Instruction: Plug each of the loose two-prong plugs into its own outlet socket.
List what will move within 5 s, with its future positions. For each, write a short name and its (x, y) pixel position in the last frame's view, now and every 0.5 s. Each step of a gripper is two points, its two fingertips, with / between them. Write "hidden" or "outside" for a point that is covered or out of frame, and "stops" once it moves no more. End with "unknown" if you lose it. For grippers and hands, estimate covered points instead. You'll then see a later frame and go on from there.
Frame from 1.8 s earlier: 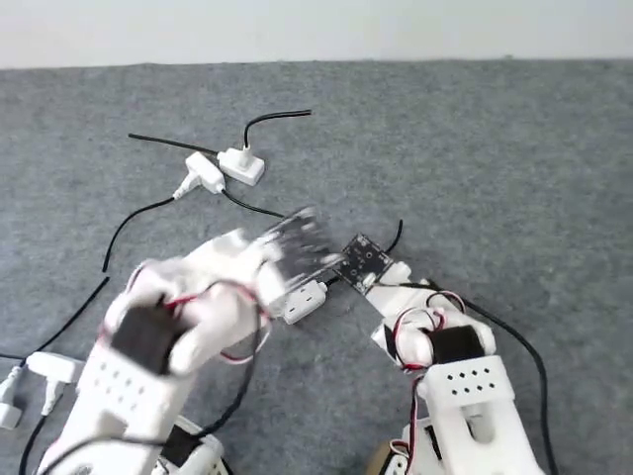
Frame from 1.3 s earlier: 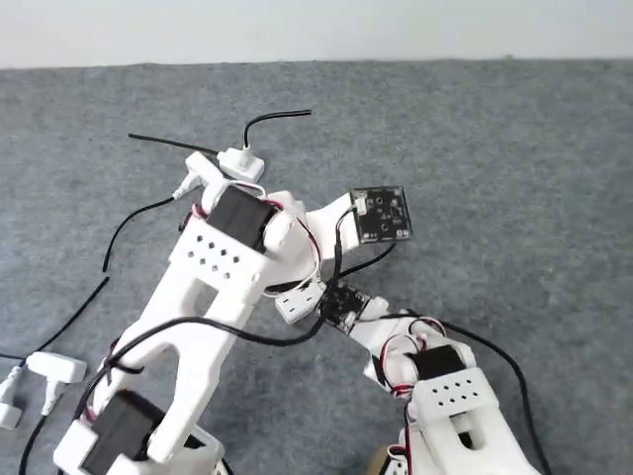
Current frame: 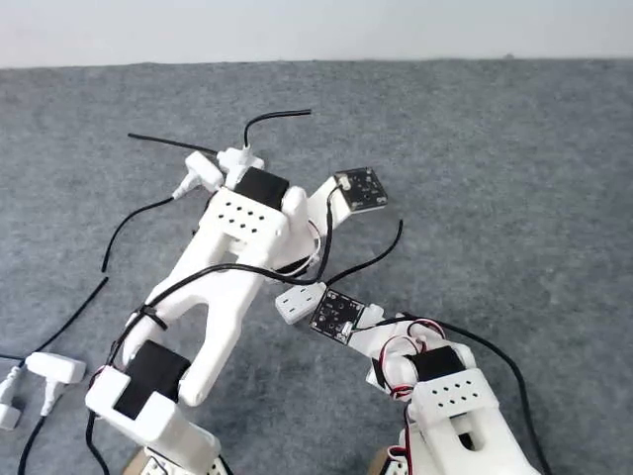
left gripper: (264, 245)/(279, 277) (268, 245)/(296, 270) (273, 248)/(308, 269) (279, 258)/(314, 278) (286, 267)/(319, 286) (286, 266)/(320, 285) (286, 266)/(320, 284) (283, 265)/(316, 283) (283, 267)/(313, 283) (289, 271)/(318, 284) (289, 267)/(318, 281)
right gripper: (372, 366)/(397, 333) (372, 366)/(397, 333) (373, 366)/(399, 333) (377, 365)/(404, 333) (381, 364)/(408, 333) (402, 344)/(435, 320) (426, 326)/(464, 310) (442, 317)/(482, 305) (439, 315)/(479, 302) stops

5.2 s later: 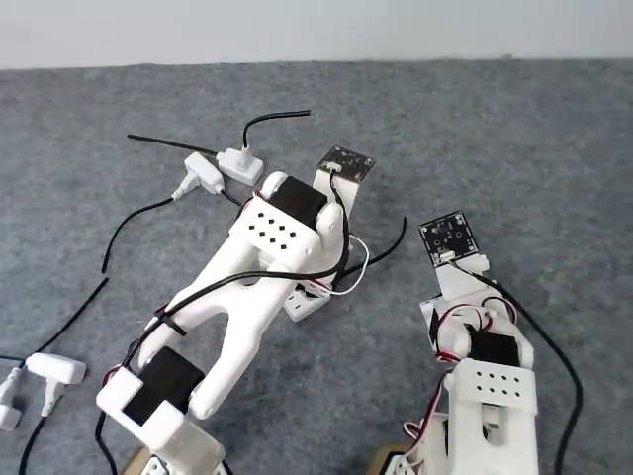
white two-prong plug: hidden hidden hidden hidden hidden hidden hidden hidden (334, 285) (334, 297) (346, 328)
left gripper: (290, 270)/(315, 283) (296, 274)/(308, 280) (298, 286)/(304, 289) (295, 292)/(301, 296) (292, 298)/(298, 302) (289, 304)/(296, 309) (287, 309)/(294, 314) (288, 309)/(295, 314) (308, 295)/(316, 301) (310, 302)/(320, 310) (322, 336)/(332, 345)
right gripper: (438, 314)/(479, 301) (438, 314)/(479, 301) (438, 314)/(479, 301) (427, 300)/(467, 283) (415, 286)/(456, 265) (404, 272)/(444, 246) (404, 286)/(447, 240) (420, 331)/(472, 282) (369, 359)/(400, 302) (364, 356)/(391, 299) (347, 339)/(373, 283)

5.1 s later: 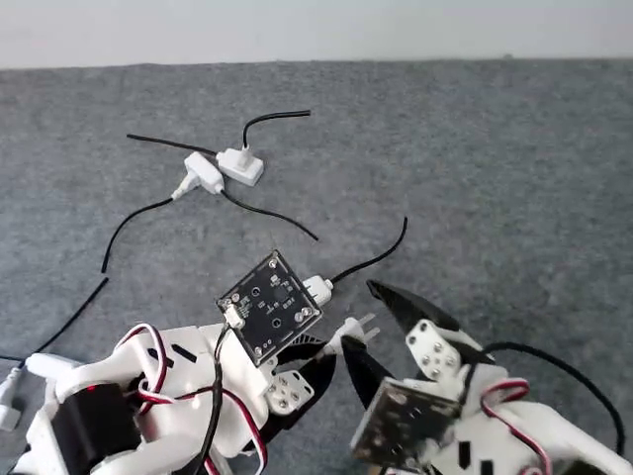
white two-prong plug: (349, 335) (352, 336) (346, 333) (319, 313) hidden hidden (302, 280) hidden hidden (296, 286) (308, 291)
left gripper: (325, 343)/(335, 353) (327, 344)/(335, 353) (323, 338)/(332, 348) (302, 304)/(311, 311) (301, 271)/(309, 275) (304, 267)/(312, 271) (299, 274)/(307, 278) (303, 285)/(312, 289) (304, 286)/(314, 289) (288, 280)/(298, 281) (300, 284)/(314, 288)
right gripper: (342, 335)/(368, 280) (342, 322)/(368, 270) (347, 326)/(376, 276) (369, 326)/(405, 280) (387, 322)/(431, 282) (391, 335)/(439, 293) stops

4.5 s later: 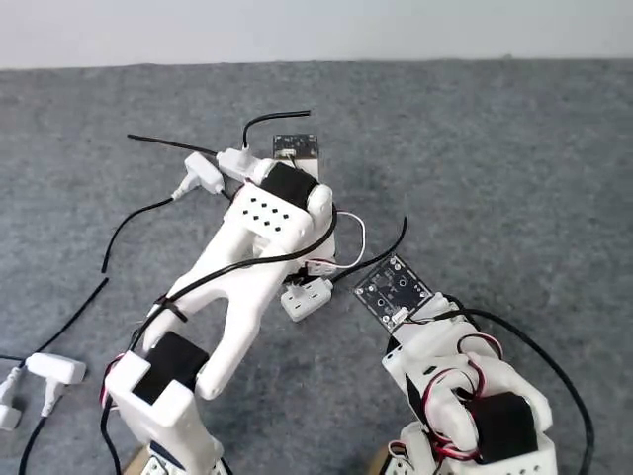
white two-prong plug: (296, 286) (308, 291) (322, 296) (338, 299) stops
left gripper: (288, 280)/(298, 281) (300, 284)/(314, 288) (307, 285)/(326, 290) (293, 268)/(341, 274) (280, 248)/(377, 265) (197, 237)/(284, 281) (153, 251)/(238, 277) (109, 266)/(192, 273) (92, 272)/(174, 271) stops
right gripper: (391, 337)/(440, 295) (394, 336)/(443, 294) (397, 335)/(446, 293) (399, 334)/(449, 293) (409, 326)/(461, 291) (405, 310)/(457, 282) (365, 309)/(413, 286) (326, 308)/(369, 289) (315, 308)/(353, 292) (323, 308)/(357, 293) (328, 310)/(355, 299)

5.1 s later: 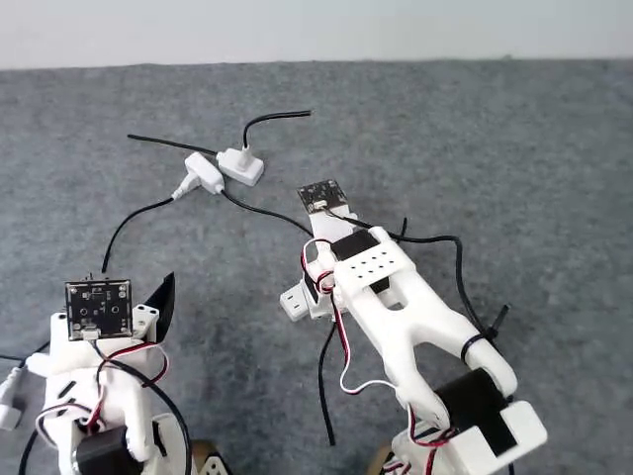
white two-prong plug: (339, 300) (344, 301) (348, 302) (362, 291) (356, 273) hidden hidden hidden hidden hidden hidden
left gripper: (92, 272)/(174, 271) (93, 273)/(175, 272) (94, 273)/(176, 272) (116, 272)/(197, 278) (139, 255)/(222, 270) (188, 264)/(264, 310) (197, 278)/(275, 331) (194, 278)/(273, 333) (208, 274)/(276, 337) (226, 271)/(280, 342) (231, 272)/(282, 344)
right gripper: (329, 311)/(354, 301) (337, 312)/(354, 305) (344, 313)/(353, 310) (360, 303)/(368, 300) (358, 286)/(366, 280) (320, 320)/(326, 314) (314, 318)/(319, 312) (305, 336)/(309, 329) (310, 353)/(313, 345) (318, 367)/(321, 359) (318, 375)/(323, 360)

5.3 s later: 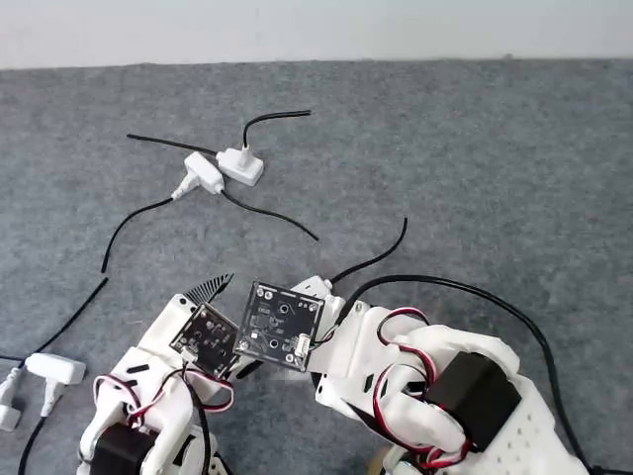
white two-prong plug: (291, 374) (289, 390) (288, 406) (288, 406) (288, 406) hidden hidden hidden hidden hidden hidden
left gripper: (234, 273)/(284, 344) (207, 260)/(269, 311) (179, 246)/(253, 278) (158, 249)/(234, 276) (149, 239)/(227, 262) (119, 237)/(200, 252) (84, 237)/(169, 244) (61, 238)/(150, 241) (46, 242)/(140, 243) (44, 244)/(141, 245) (61, 245)/(156, 250)
right gripper: (318, 379)/(323, 361) (313, 385)/(322, 365) (308, 391)/(321, 368) (289, 389)/(304, 362) (289, 406)/(299, 374) (286, 415)/(292, 384) (282, 421)/(284, 391) (280, 422)/(281, 394) (281, 419)/(280, 393) (281, 416)/(279, 392) (278, 411)/(276, 391)

